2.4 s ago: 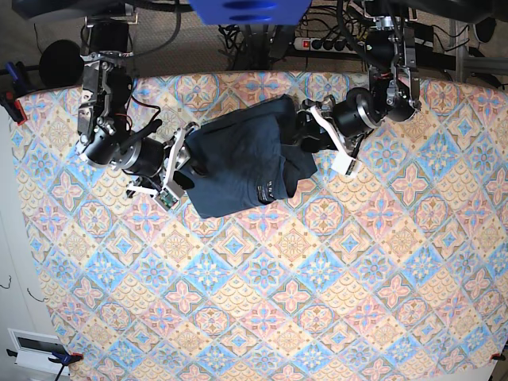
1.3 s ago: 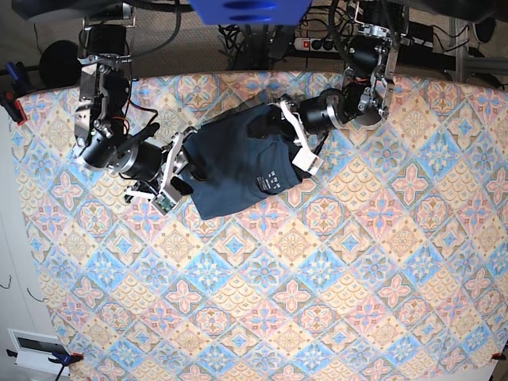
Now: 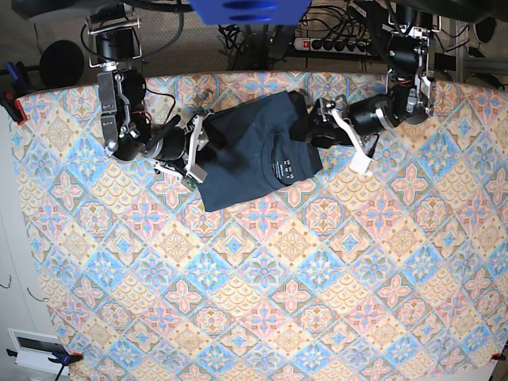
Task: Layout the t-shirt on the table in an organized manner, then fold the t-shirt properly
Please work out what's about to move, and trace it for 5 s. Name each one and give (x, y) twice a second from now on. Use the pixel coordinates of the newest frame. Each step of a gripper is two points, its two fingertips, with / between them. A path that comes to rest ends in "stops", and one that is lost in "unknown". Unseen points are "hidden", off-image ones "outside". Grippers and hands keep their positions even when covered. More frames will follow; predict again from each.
dark navy t-shirt: (255, 151) (255, 151) (255, 151) (262, 151) (269, 151) (271, 151) (271, 151) (271, 151) (269, 154) (267, 161) (250, 167)
robot's left gripper: (312, 136)/(293, 129) (297, 156)/(281, 156) (292, 159)/(278, 161) (288, 175)/(287, 175) (307, 166)/(305, 165) (365, 162)/(348, 169) (339, 122)/(331, 121) (301, 93)/(300, 93) (292, 96)/(291, 96) (305, 130)/(305, 129) (291, 171)/(291, 170)
robot's right gripper: (219, 136)/(210, 145) (219, 136)/(210, 145) (220, 136)/(210, 145) (220, 136)/(210, 145) (224, 132)/(215, 142) (226, 131)/(217, 141) (231, 173)/(221, 185) (215, 211)/(214, 212) (222, 203)/(221, 203) (219, 192)/(219, 193) (190, 158)/(189, 159)

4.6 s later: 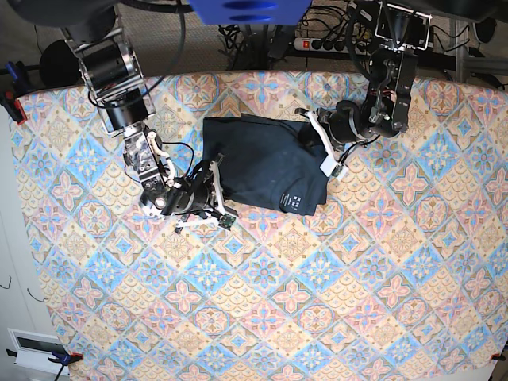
dark navy t-shirt: (267, 163) (246, 168) (220, 168) (222, 169) (223, 169) (221, 171) (181, 187) (149, 200) (144, 202) stops
robot's left gripper: (307, 134)/(306, 134) (284, 176)/(283, 176) (256, 191)/(256, 191) (333, 190)/(333, 190) (346, 158)/(346, 158) (348, 154)/(348, 154) (348, 154)/(347, 154) (347, 154)/(347, 154) (347, 154)/(347, 154) (351, 150)/(351, 150) (354, 150)/(354, 150)
robot's right gripper: (213, 186)/(213, 187) (187, 151)/(187, 152) (150, 133)/(149, 134) (216, 148)/(216, 149) (257, 155)/(257, 156) (257, 144)/(257, 144) (215, 172)/(215, 173) (166, 196)/(166, 196) (137, 184)/(137, 185) (131, 157)/(131, 157) (134, 146)/(134, 146)

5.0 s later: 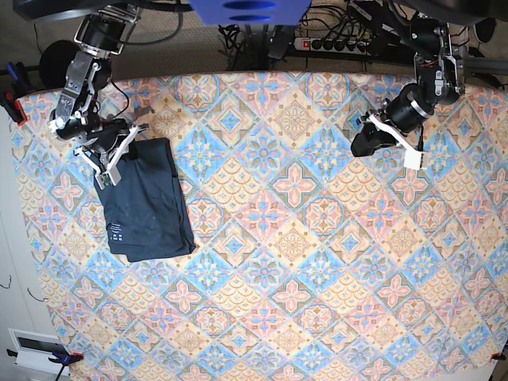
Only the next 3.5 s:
robot's left gripper: (354, 150)/(354, 150) (355, 147)/(355, 147) (378, 139)/(377, 139) (418, 89)/(418, 89) (429, 22)/(429, 22) (361, 9)/(360, 9) (327, 11)/(326, 11) (308, 23)/(308, 23)
robot's right gripper: (134, 146)/(134, 146) (139, 150)/(139, 150) (120, 157)/(120, 157) (90, 86)/(90, 86) (94, 14)/(93, 14) outside (162, 11)/(162, 11) (165, 12)/(165, 12)

